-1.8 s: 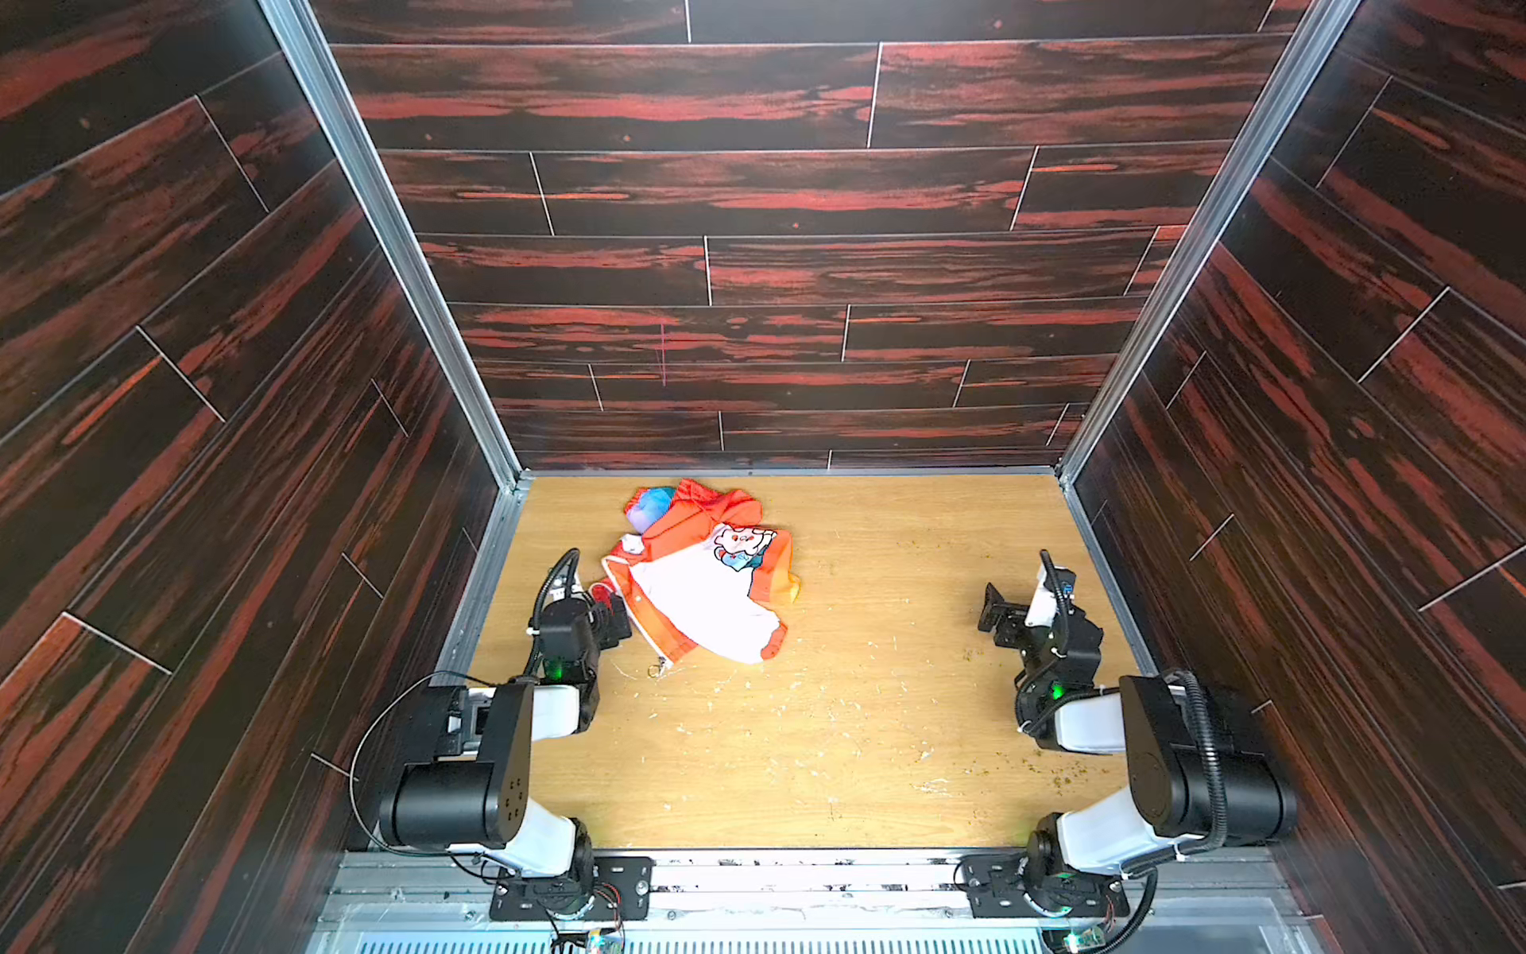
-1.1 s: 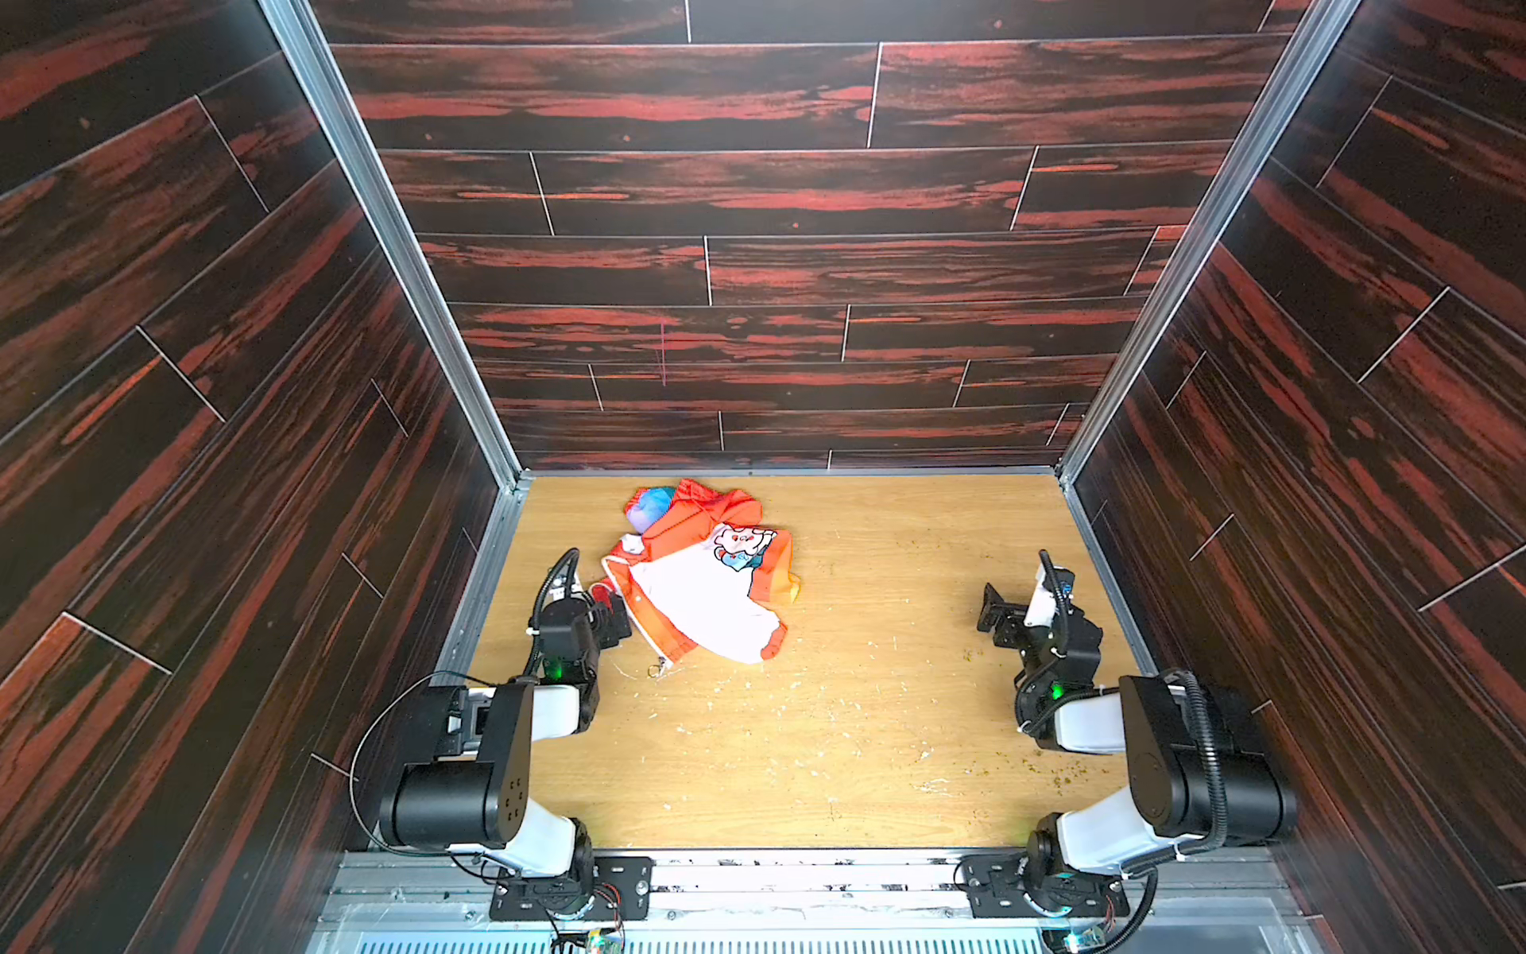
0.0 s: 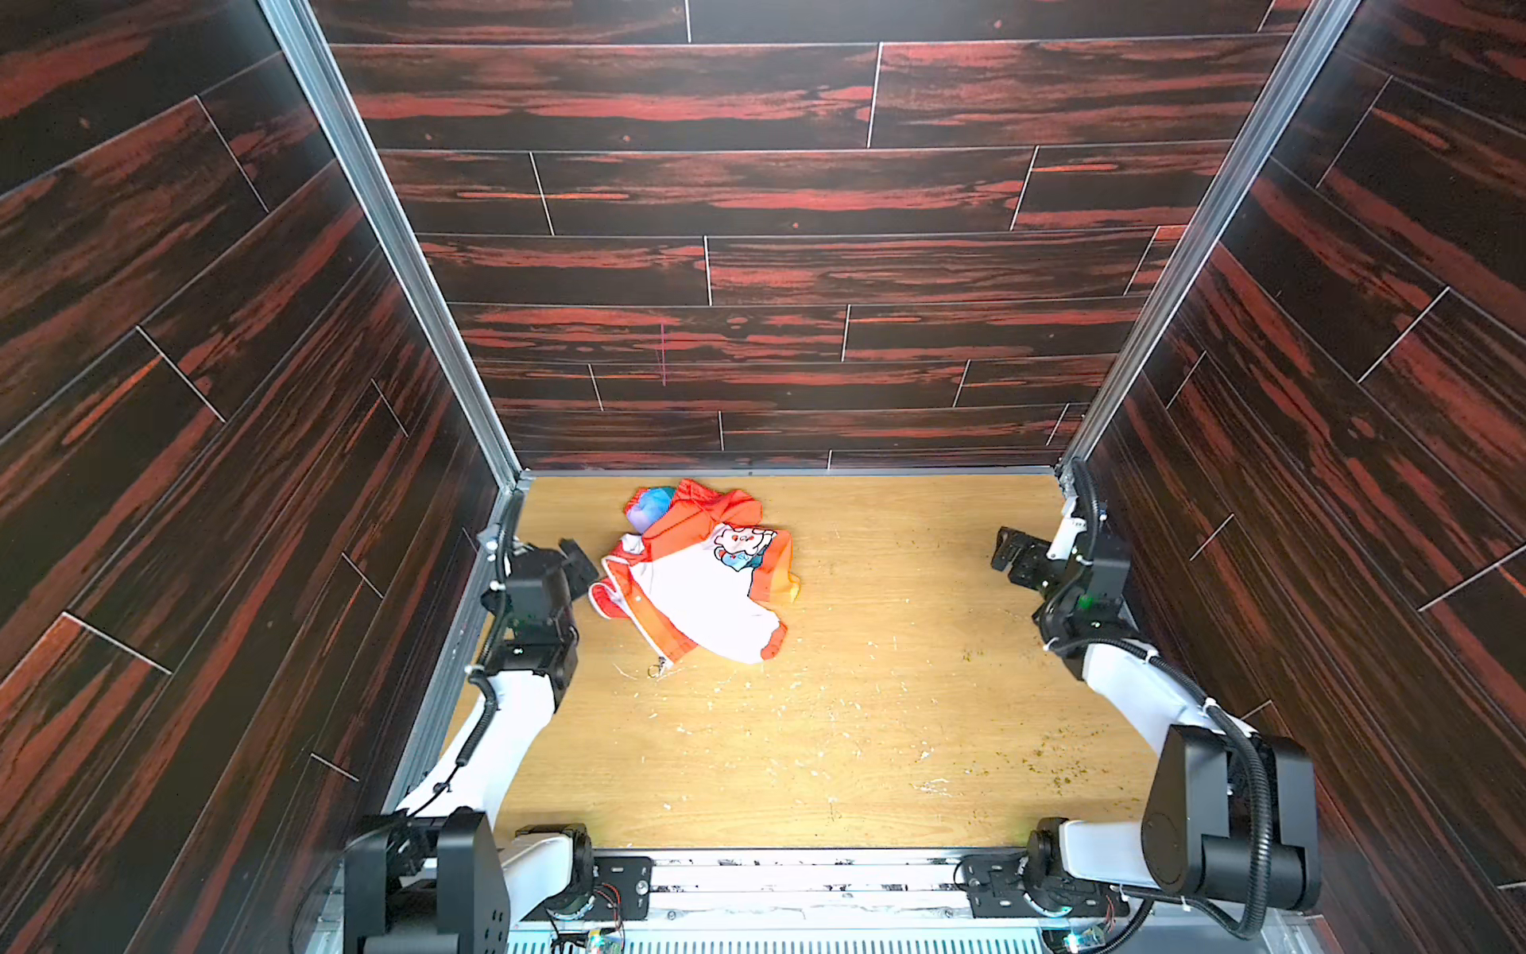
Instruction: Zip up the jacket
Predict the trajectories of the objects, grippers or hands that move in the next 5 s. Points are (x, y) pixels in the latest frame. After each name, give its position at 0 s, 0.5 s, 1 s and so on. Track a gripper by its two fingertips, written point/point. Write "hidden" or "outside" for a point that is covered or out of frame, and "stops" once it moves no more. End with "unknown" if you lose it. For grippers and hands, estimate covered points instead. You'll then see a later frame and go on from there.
rainbow and white hooded jacket: (699, 572) (699, 572) (699, 572) (699, 572) (701, 578) (703, 584) (703, 586) (702, 589) (714, 591) (731, 605) (728, 614)
robot's left gripper: (509, 579)/(563, 545) (582, 583)/(609, 560) (625, 569)/(642, 542) (651, 551)/(652, 549) (663, 559)/(664, 557) (663, 575)/(664, 573) (664, 577)/(665, 575) (668, 556)/(668, 554) (703, 485)/(703, 483) (738, 536)/(739, 534) (718, 670)/(719, 668)
robot's right gripper: (1003, 531)/(1057, 548) (967, 570)/(984, 588) (902, 604)/(938, 612) (841, 627)/(867, 628) (729, 564)/(766, 566) (741, 581)/(769, 587) (715, 557)/(737, 562) (755, 556)/(755, 556) (834, 547)/(835, 547) (855, 561)/(889, 561) (791, 601)/(828, 608)

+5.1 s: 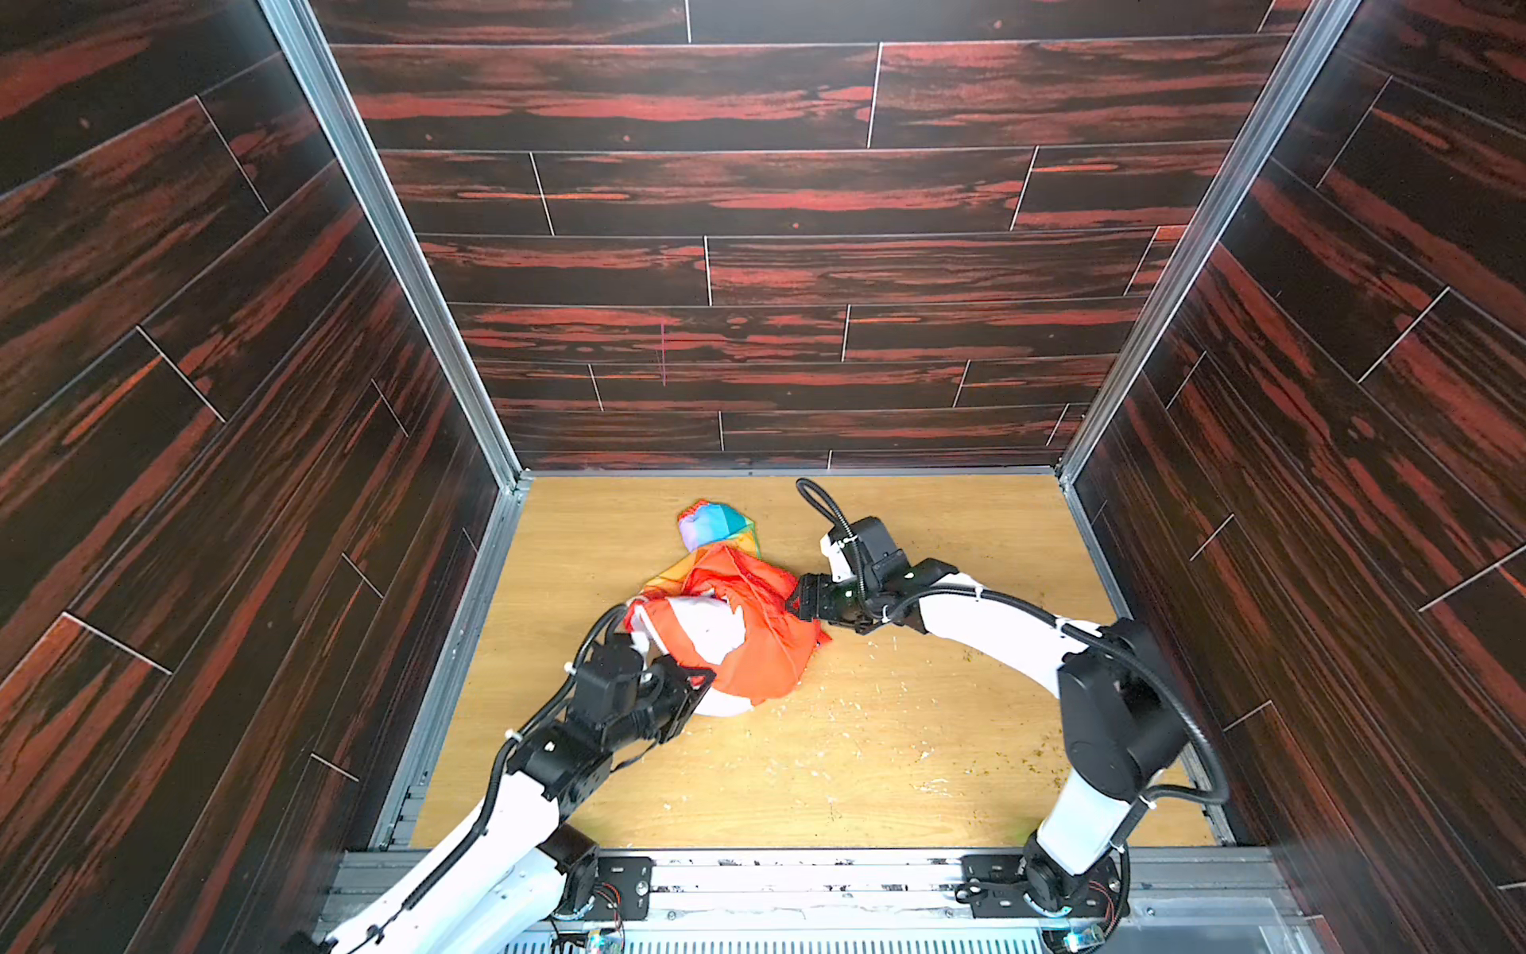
rainbow and white hooded jacket: (725, 615) (722, 618) (757, 598) (812, 596) (862, 612) (861, 615) (859, 619) (857, 620) (853, 621) (791, 604) (766, 567)
robot's left gripper: (712, 677)/(713, 675) (705, 701)/(707, 699) (712, 664)/(713, 662) (767, 629)/(769, 627) (792, 635)/(812, 620) (757, 608)/(782, 595) (757, 576)/(782, 565) (781, 562)/(804, 559) (808, 557)/(809, 557) (721, 495)/(722, 495) (688, 449)/(690, 448)
robot's right gripper: (787, 605)/(824, 612) (783, 615)/(801, 620) (801, 550)/(801, 550) (871, 459)/(872, 459) (896, 424)/(897, 424) (910, 454)/(938, 464) (873, 540)/(910, 544) (854, 658)/(892, 658) (865, 650)/(866, 650) (853, 606)/(853, 606) (921, 559)/(922, 559)

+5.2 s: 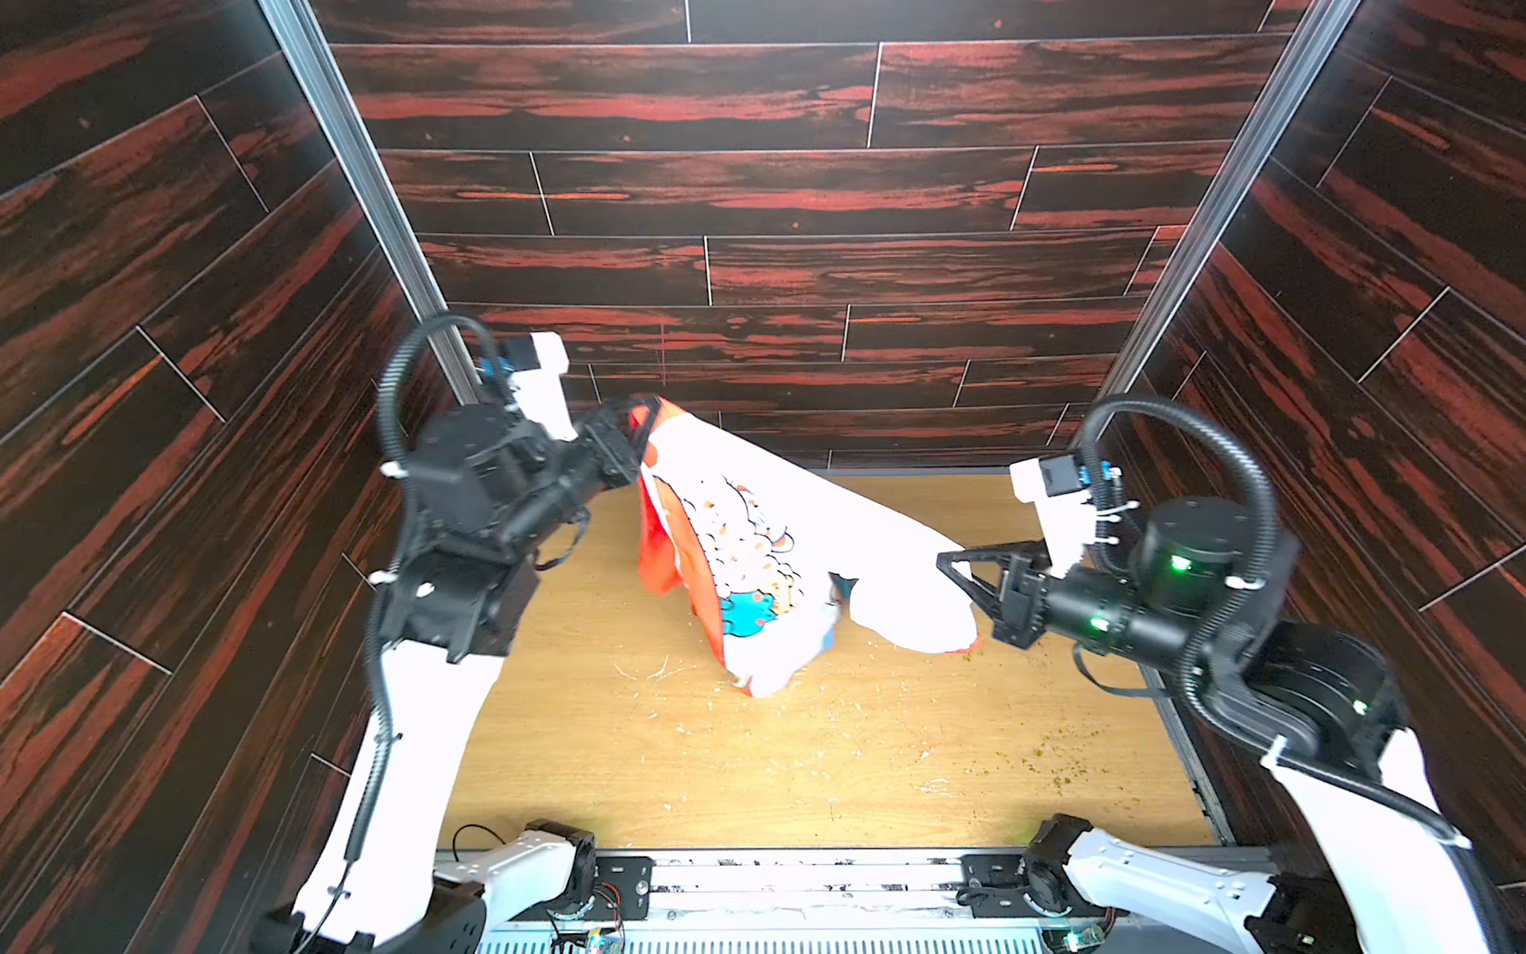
rainbow and white hooded jacket: (775, 551) (739, 573) (773, 587) (814, 600) (823, 611) stops
robot's left gripper: (654, 401)/(656, 401) (633, 358)/(635, 358) (751, 479)/(752, 478) (827, 447)/(840, 438) (754, 498)/(775, 487) (701, 635)/(720, 620) (697, 641)/(715, 625) (709, 613)/(727, 598) (737, 603)/(757, 591) (687, 683)/(717, 672) (701, 689)/(729, 678)
robot's right gripper: (938, 558)/(939, 558) (958, 560)/(958, 560) (931, 587)/(932, 587) (1000, 554)/(1012, 563) (924, 556)/(951, 565) (819, 638)/(850, 630) (837, 629)/(841, 628) (887, 609)/(887, 608) (954, 672)/(987, 676) (874, 604)/(913, 607) (803, 589)/(829, 589)

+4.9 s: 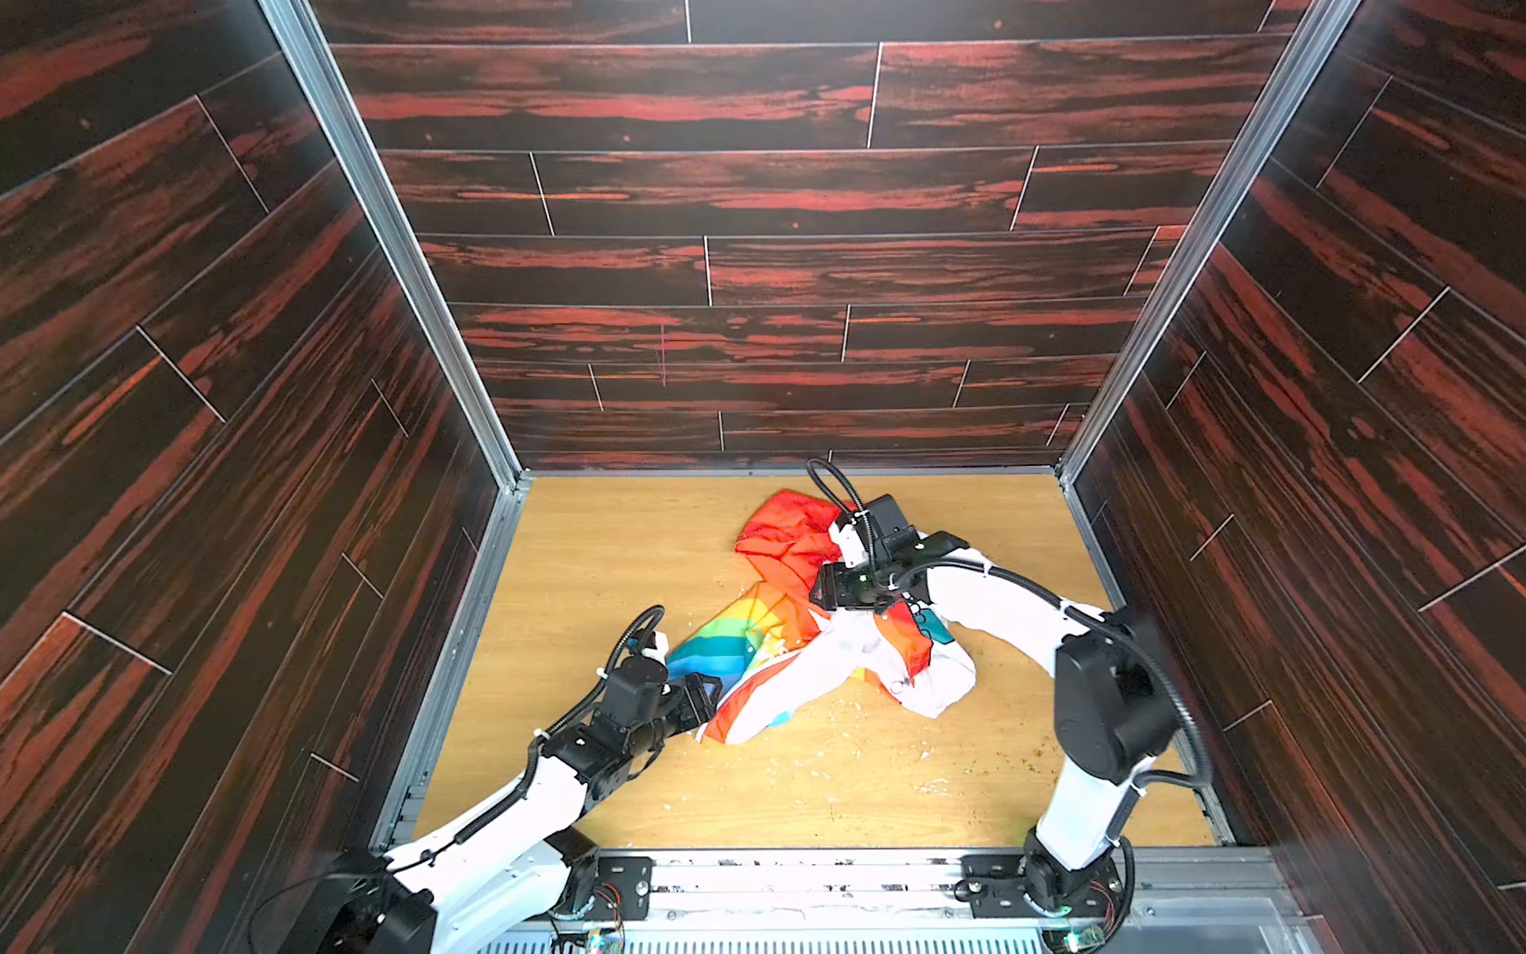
rainbow and white hooded jacket: (832, 615) (832, 615) (832, 615) (832, 615) (832, 615) (832, 615) (832, 615) (834, 617) (833, 619) (824, 622) (800, 609)
robot's left gripper: (691, 695)/(720, 684) (718, 684)/(744, 677) (732, 691)/(755, 687) (720, 708)/(746, 708) (721, 708)/(748, 709) (747, 715)/(747, 716) (735, 714)/(756, 715) (743, 733)/(766, 736) (756, 733)/(757, 733) (725, 684)/(726, 684) (786, 662)/(791, 663)
robot's right gripper: (811, 597)/(841, 597) (797, 598)/(822, 597) (800, 599)/(817, 599) (803, 601)/(809, 601) (804, 601)/(804, 601) (801, 599)/(801, 599) (795, 578)/(821, 575) (801, 599)/(828, 595) (809, 597)/(810, 597) (780, 526)/(781, 526) (778, 491)/(785, 494)

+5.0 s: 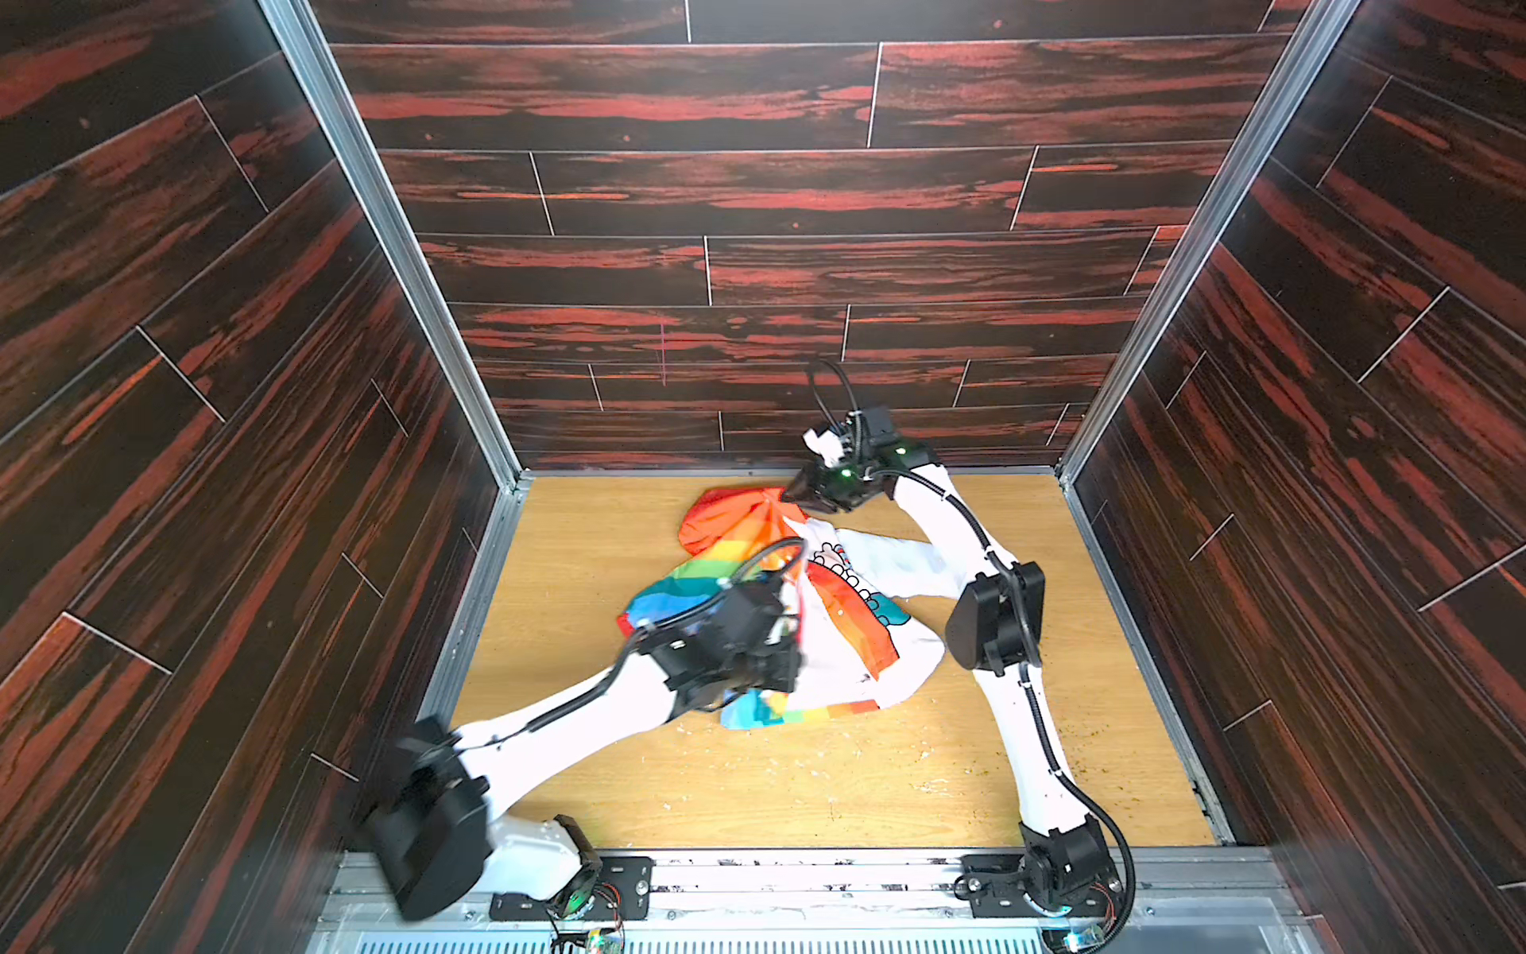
robot's left gripper: (796, 662)/(806, 663) (836, 661)/(858, 666) (758, 666)/(780, 662) (765, 647)/(793, 644) (788, 639)/(813, 637) (780, 640)/(782, 639) (746, 641)/(765, 639) (694, 660)/(719, 653) (659, 671)/(686, 661) (661, 673)/(690, 663) (670, 672)/(698, 661)
robot's right gripper: (783, 494)/(793, 499) (827, 511)/(847, 519) (872, 589)/(900, 593) (873, 628)/(901, 636) (873, 656)/(902, 670) (865, 641)/(889, 655) (845, 673)/(868, 683) (816, 666)/(834, 672) (765, 647)/(765, 647) (778, 656)/(795, 661) (814, 682)/(832, 686)

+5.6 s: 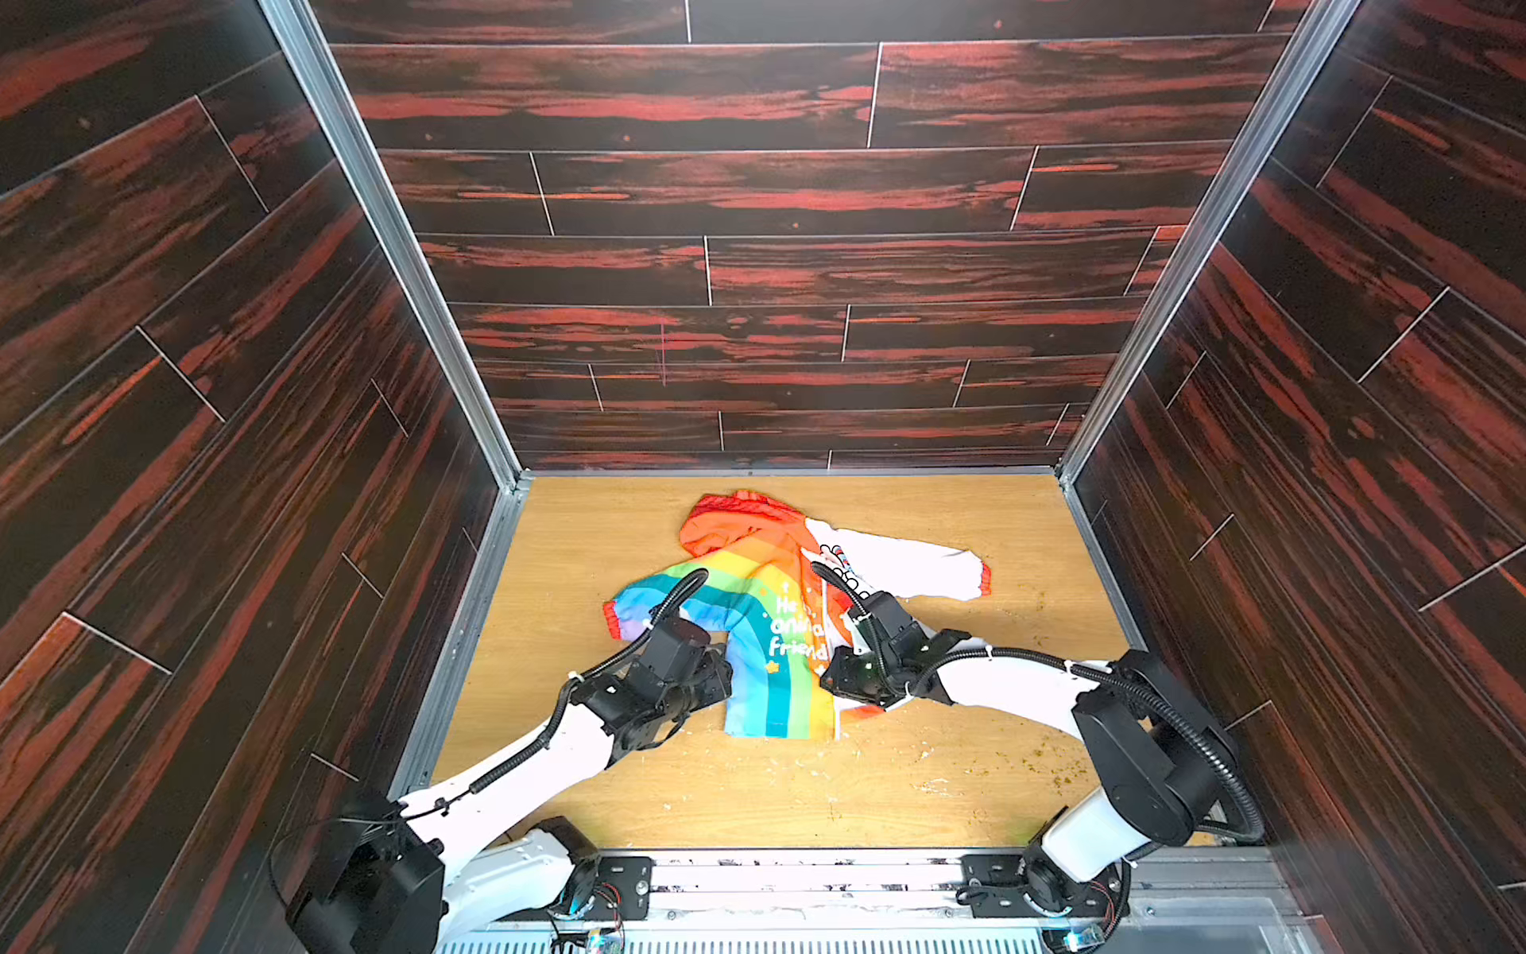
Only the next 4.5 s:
robot's left gripper: (707, 679)/(730, 670) (712, 677)/(735, 668) (713, 676)/(736, 667) (713, 676)/(735, 667) (687, 664)/(713, 653) (701, 670)/(726, 661) (715, 643)/(737, 637) (705, 632)/(735, 618) (747, 652)/(770, 641) (749, 654)/(772, 643)
robot's right gripper: (822, 683)/(835, 686) (820, 684)/(837, 688) (825, 694)/(842, 698) (818, 690)/(822, 691) (768, 641)/(769, 641) (808, 674)/(809, 674) (846, 621)/(899, 630) (888, 627)/(928, 637) (870, 667)/(891, 675) (868, 668)/(887, 677)

